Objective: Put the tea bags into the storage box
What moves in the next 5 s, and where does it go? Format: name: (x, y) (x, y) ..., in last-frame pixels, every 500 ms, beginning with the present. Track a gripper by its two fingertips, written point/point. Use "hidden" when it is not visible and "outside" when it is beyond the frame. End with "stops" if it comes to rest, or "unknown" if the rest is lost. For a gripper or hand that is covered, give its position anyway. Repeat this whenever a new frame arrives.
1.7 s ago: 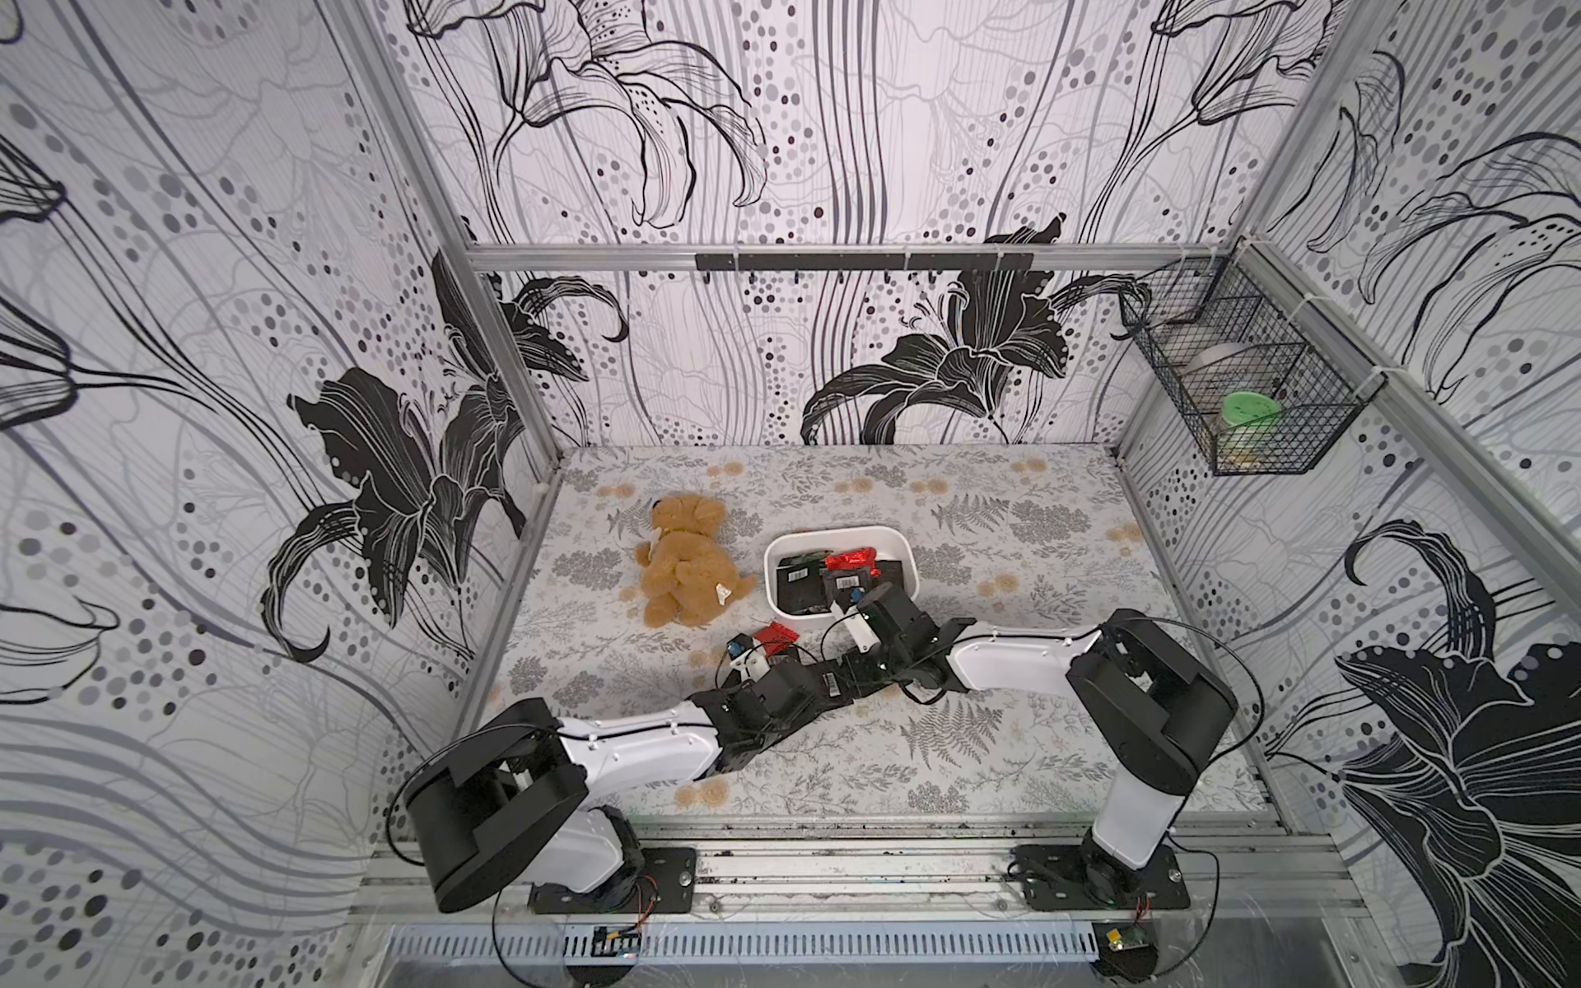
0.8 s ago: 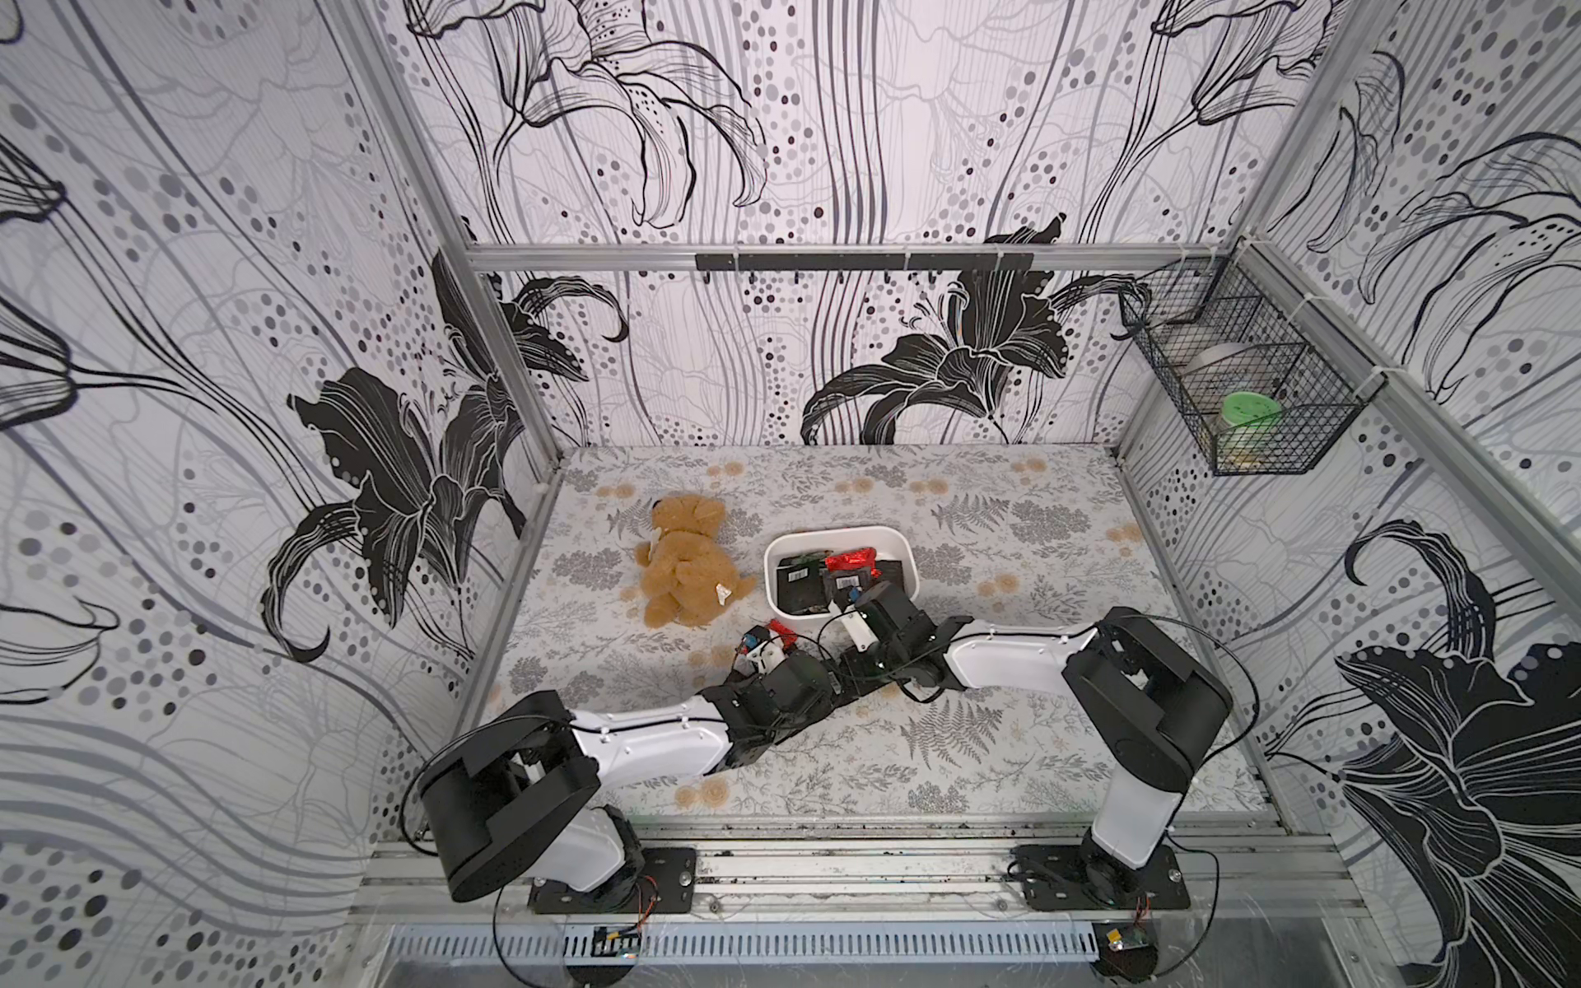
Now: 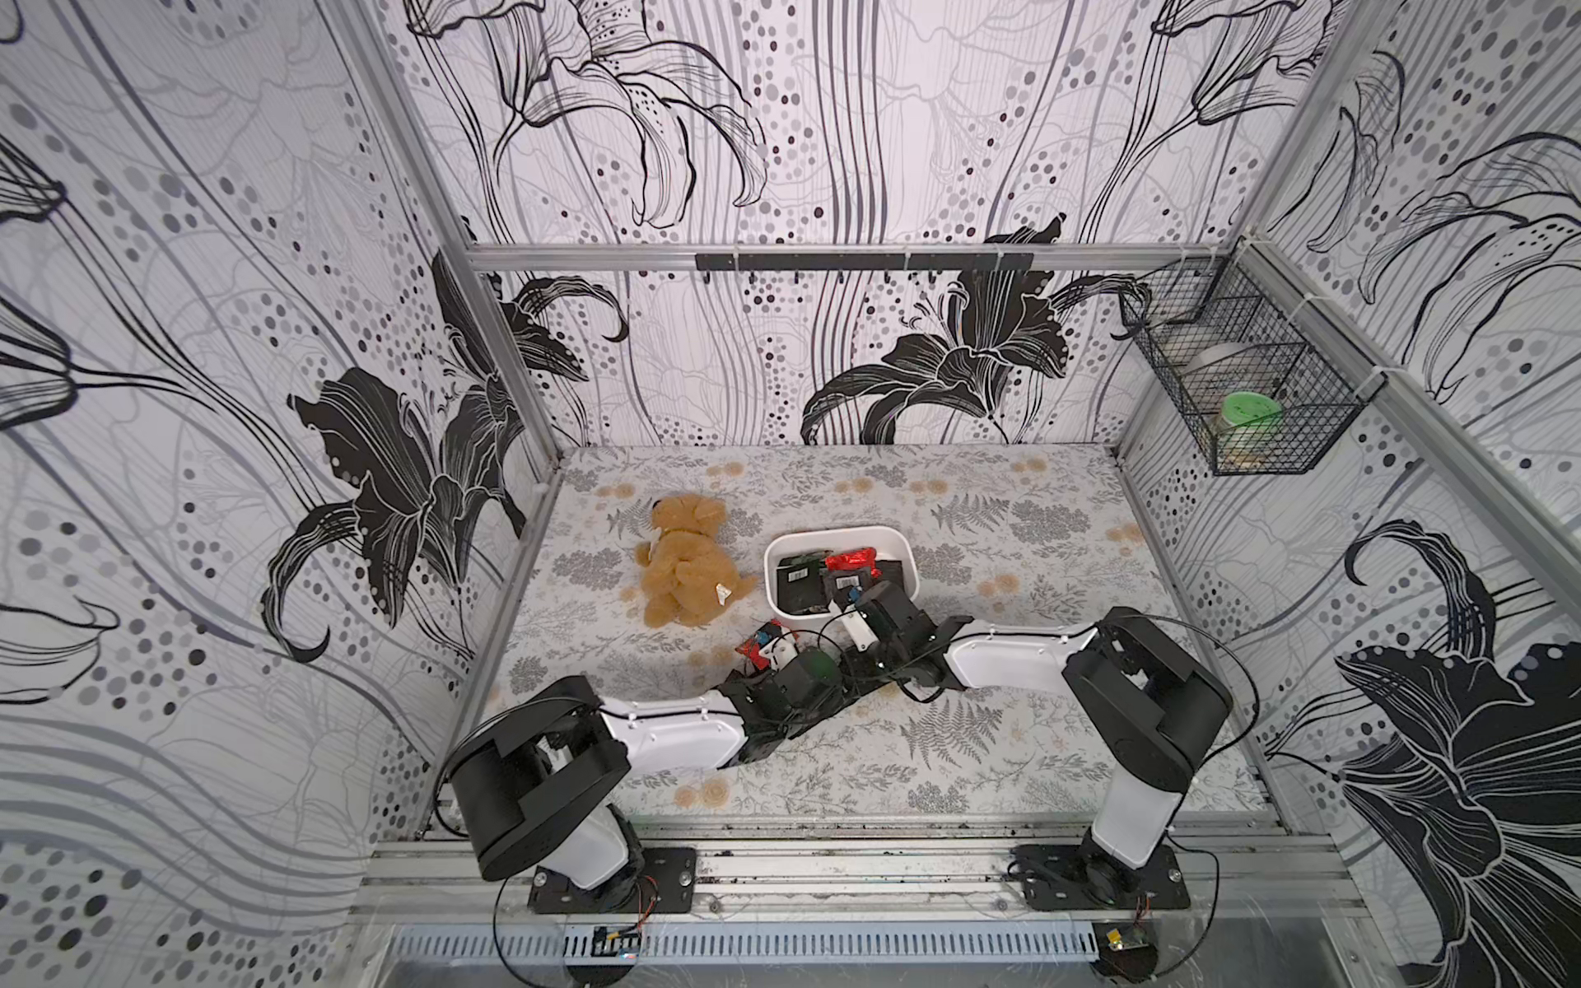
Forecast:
black tea bag with green label: (835, 677) (830, 673) hidden hidden (845, 593) stops
robot's left gripper: (830, 687)/(834, 685) (832, 677)/(834, 676) (814, 645)/(817, 643) (845, 554)/(848, 553) (817, 574)/(849, 553) (757, 608)/(795, 582) (728, 668)/(762, 641) (740, 673)/(762, 646) (750, 664)/(767, 642) (760, 649)/(772, 630) (764, 645)/(771, 635)
robot's right gripper: (840, 671)/(841, 671) (853, 663)/(854, 663) (897, 633)/(910, 630) (926, 615)/(942, 613) (920, 619)/(936, 617) (879, 639)/(890, 634) (823, 658)/(829, 653) stops

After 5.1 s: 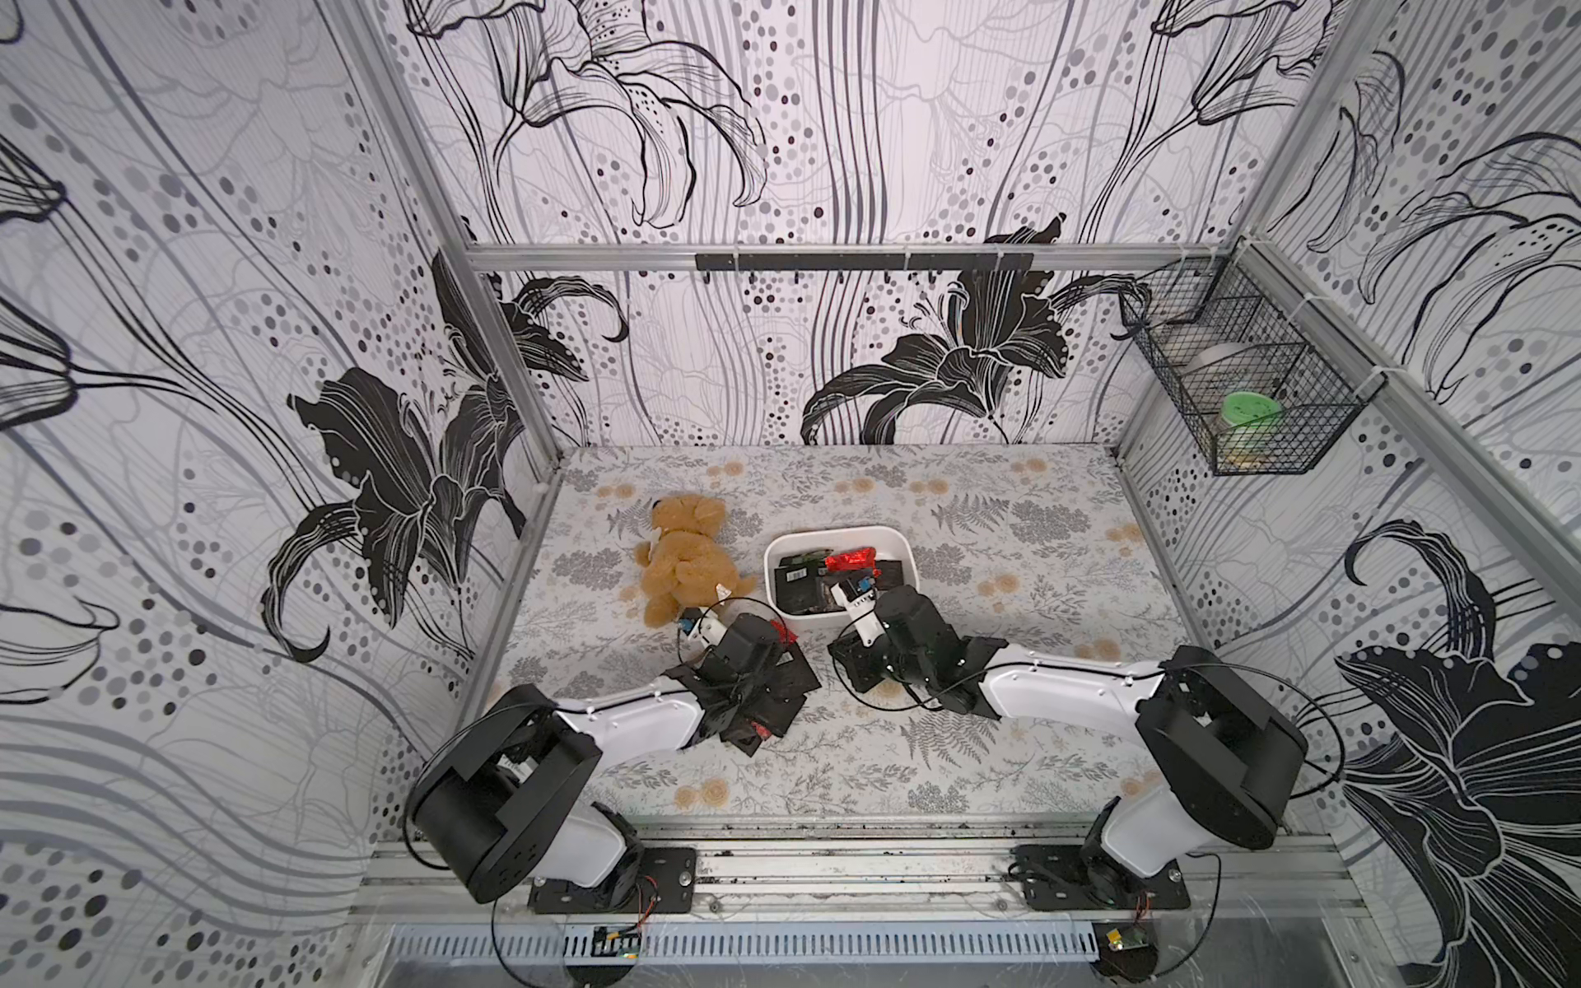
bright red tea bag: (778, 640) (757, 628) (789, 609) (851, 588) (874, 590) stops
robot's left gripper: (764, 644)/(767, 639) (748, 639)/(749, 638) (772, 577)/(773, 576) (860, 547)/(863, 546) (791, 557)/(826, 544) (737, 631)/(771, 609) (739, 654)/(768, 636) (740, 655)/(764, 642) (752, 656)/(772, 645) (765, 651)/(782, 643) (779, 661)/(792, 654)
robot's right gripper: (830, 649)/(835, 645) (842, 645)/(849, 641) (899, 617)/(914, 614) (919, 614)/(936, 613) (908, 615)/(924, 614) (845, 643)/(857, 637) (807, 673)/(812, 669) stops

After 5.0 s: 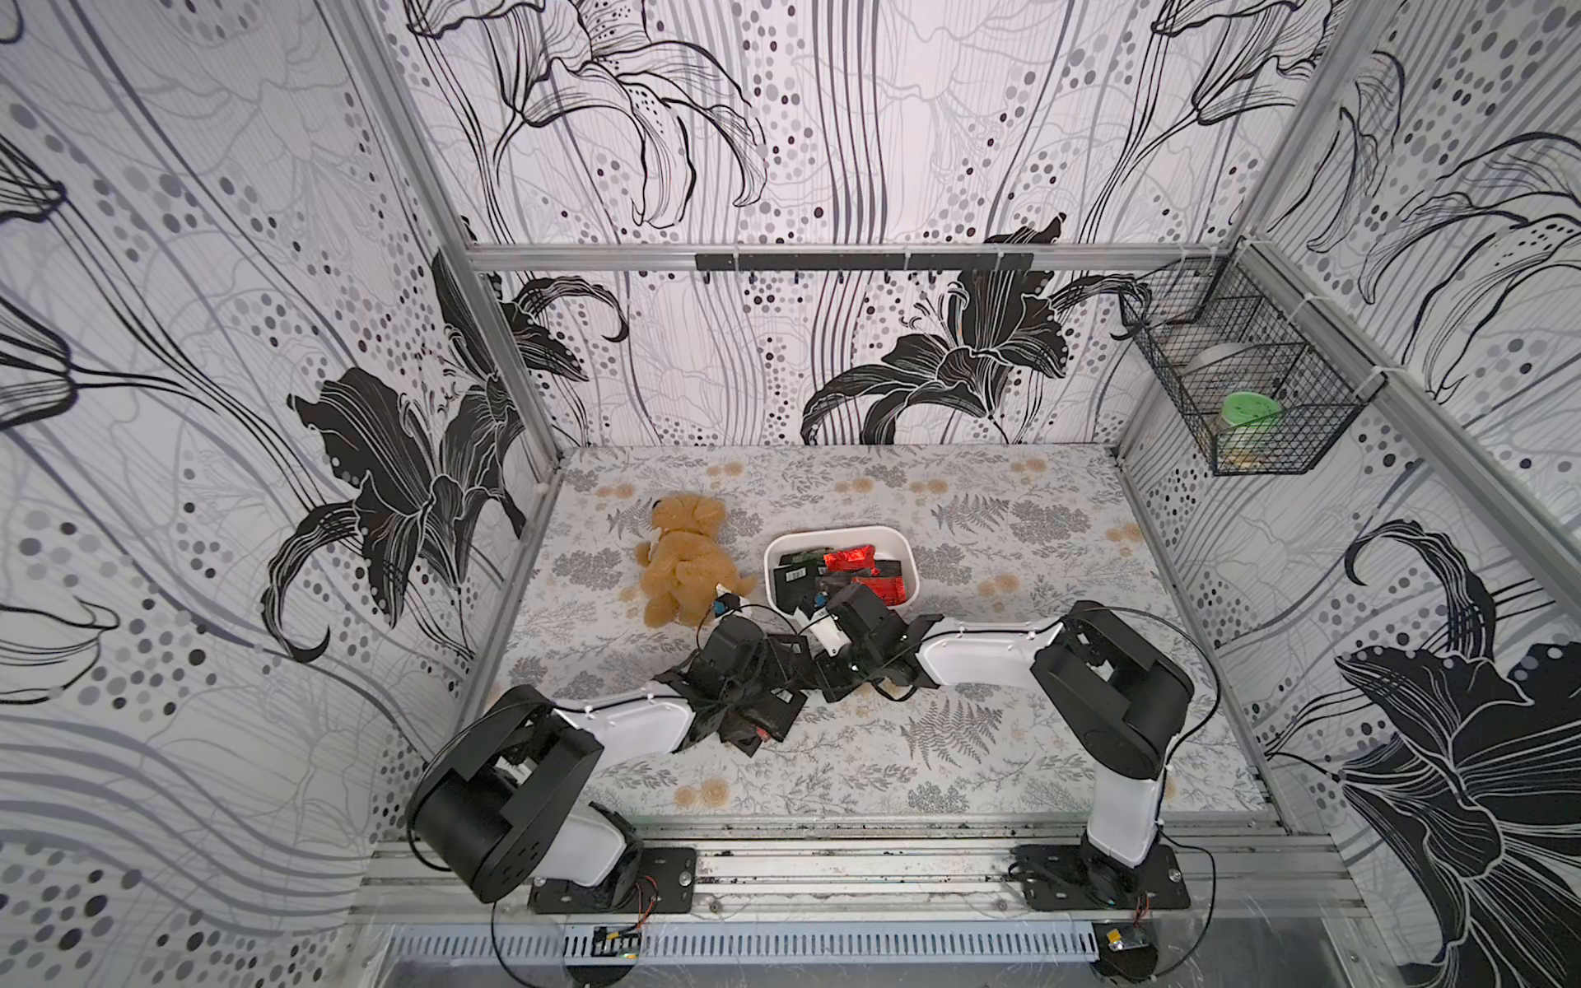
black tea bag: (788, 659) (790, 657) (793, 655) (791, 617) hidden (872, 585) stops
robot's left gripper: (781, 661)/(795, 655) (794, 667)/(800, 665) (794, 661)/(796, 660) (788, 629)/(791, 628) (853, 562)/(855, 561) (834, 570)/(862, 564) (767, 603)/(802, 592) (741, 686)/(769, 672) (743, 720)/(768, 706) (743, 738)/(764, 724) (751, 726)/(768, 713)
robot's right gripper: (811, 677)/(812, 676) (812, 675)/(813, 674) (838, 657)/(843, 654) (899, 630)/(914, 627) (911, 622)/(932, 620) (904, 621)/(928, 619) (880, 639)/(901, 634) (812, 679)/(822, 672) (796, 698)/(802, 693) stops

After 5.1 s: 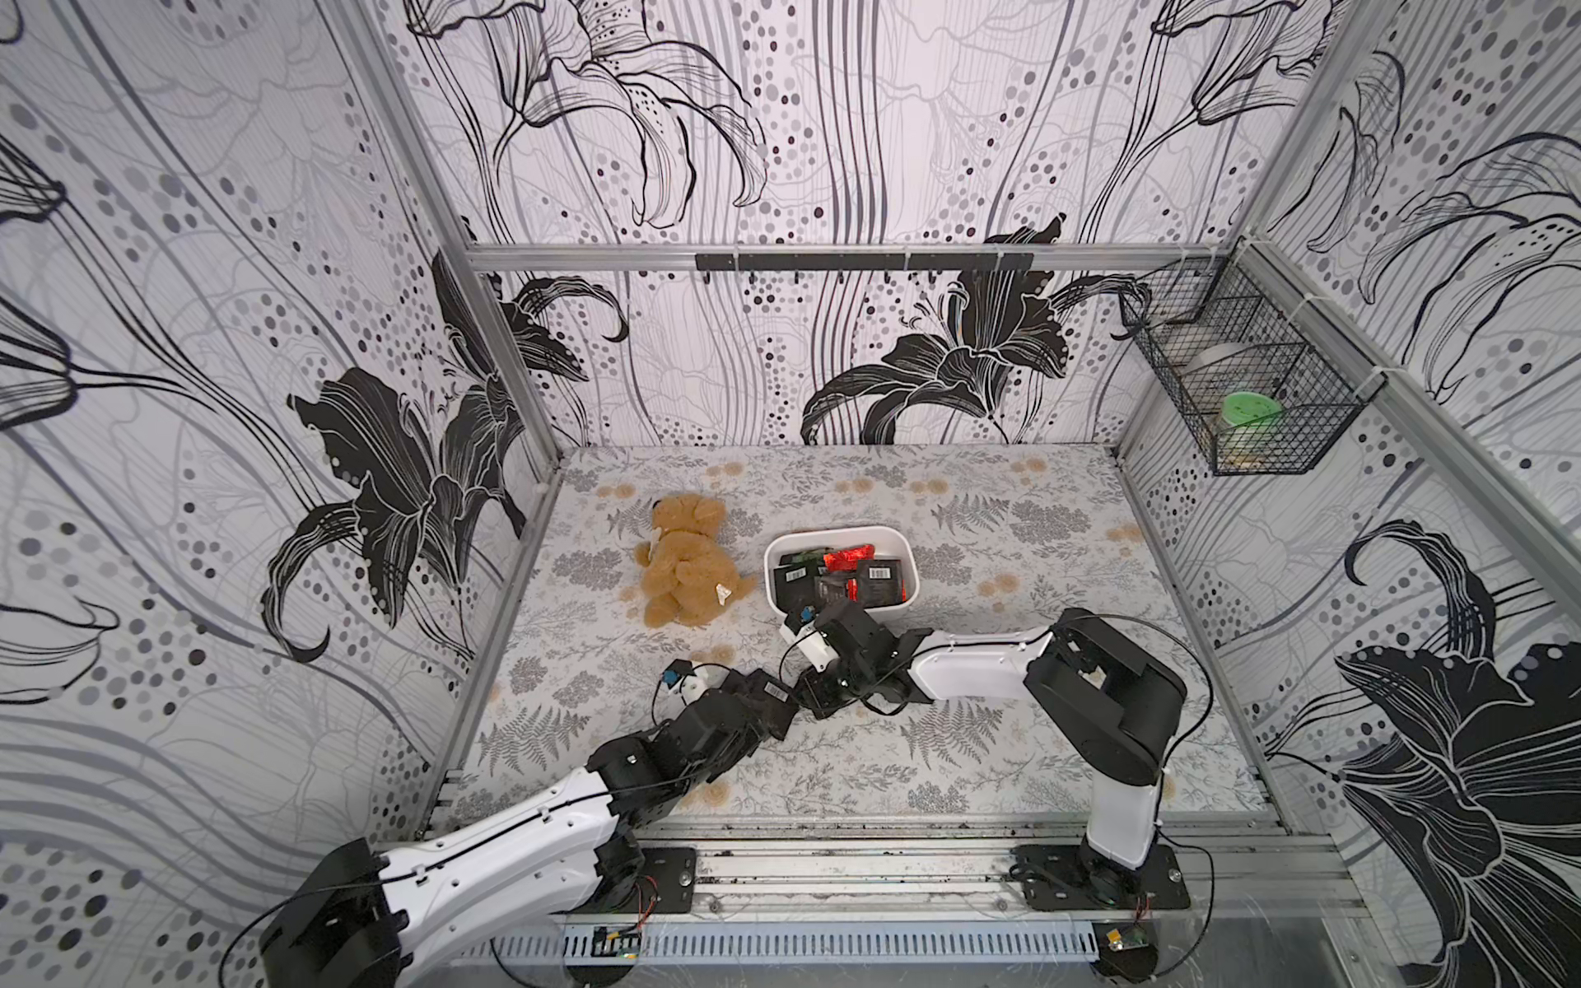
black tea bag: (771, 704) (771, 702) (770, 700) (769, 697) (768, 694) (768, 692) (764, 650) hidden (881, 580) stops
robot's left gripper: (749, 724)/(766, 711) (738, 724)/(755, 710) (738, 716)/(755, 702) (746, 706)/(763, 692) (759, 702)/(773, 692) (771, 692)/(773, 690) (763, 651)/(766, 650) (835, 565)/(838, 565) (867, 554)/(871, 554) (815, 555)/(848, 551) (736, 626)/(776, 614)
robot's right gripper: (794, 695)/(797, 693) (794, 695)/(797, 692) (795, 694)/(797, 692) (795, 694)/(797, 692) (795, 693)/(798, 692) (809, 692)/(811, 690) (874, 635)/(895, 630) (938, 627)/(962, 629) (933, 617)/(957, 620) (917, 620)/(941, 620) (854, 648)/(871, 641)

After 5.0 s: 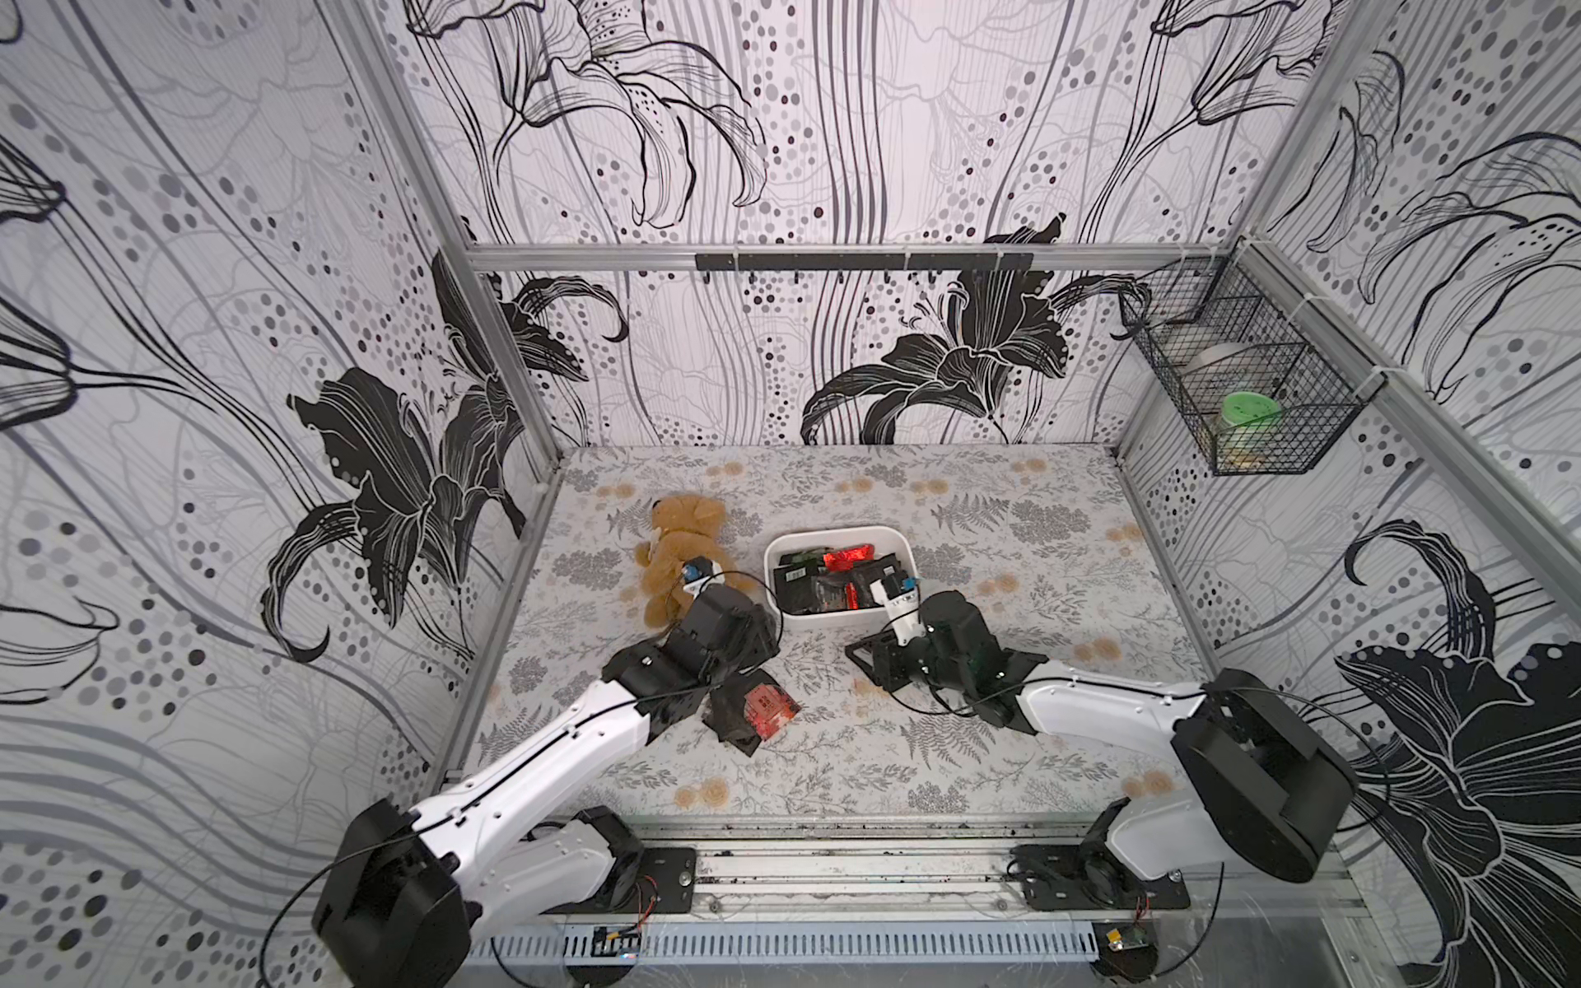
red and black patterned tea bag: (771, 711) (771, 711) (769, 708) (768, 705) (768, 702) (767, 699) (766, 693) (766, 677) hidden hidden hidden
robot's left gripper: (732, 636)/(772, 623) (725, 715)/(750, 699) (736, 718)/(759, 703) (749, 703)/(768, 689) (736, 708)/(757, 694) (753, 703)/(767, 694) (765, 697)/(766, 697) (757, 665)/(758, 664) (799, 578)/(800, 578) (868, 559)/(869, 559) (864, 560)/(866, 560)
robot's right gripper: (846, 651)/(862, 644) (788, 689)/(792, 686) (785, 702)/(787, 700) (787, 701)/(789, 699) (787, 699)/(789, 697) (787, 699)/(789, 697) (794, 697)/(796, 695) (874, 643)/(889, 636) (903, 630)/(961, 624) (933, 615)/(995, 616) (926, 644)/(985, 636)

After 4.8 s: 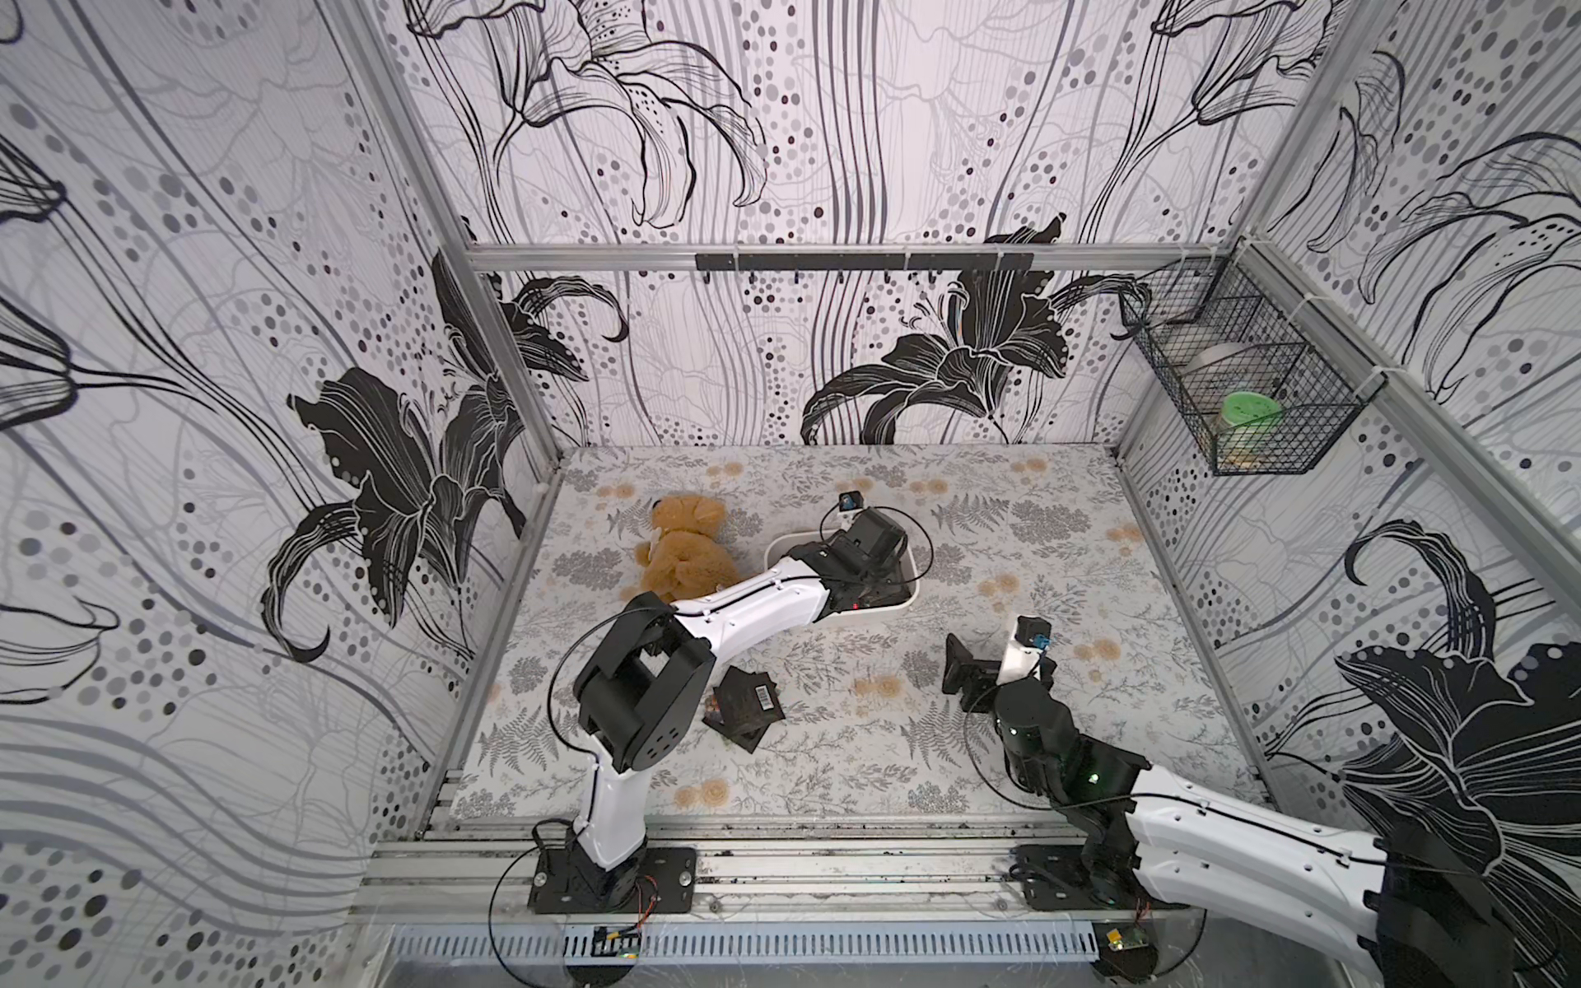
black tea bag: (754, 701) (754, 701) (754, 701) (754, 701) (754, 701) (754, 701) (754, 701) (754, 701) (751, 699) (751, 699) (751, 652)
robot's left gripper: (867, 565)/(869, 564) (850, 567)/(858, 565) (795, 570)/(830, 561) (721, 661)/(750, 647) (696, 687)/(722, 670) (702, 694)/(725, 677) (712, 690)/(732, 675) (722, 695)/(738, 683) (738, 691)/(745, 686) (741, 688)/(741, 687) (741, 641)/(742, 640)
robot's right gripper: (948, 640)/(1008, 642) (895, 660)/(949, 641) (863, 679)/(910, 651) (798, 655)/(807, 647) (769, 683)/(770, 682) (768, 694)/(768, 694) (768, 694)/(769, 693) (768, 694)/(769, 693) (768, 694)/(769, 693) (800, 681)/(805, 676) (899, 619)/(926, 615)

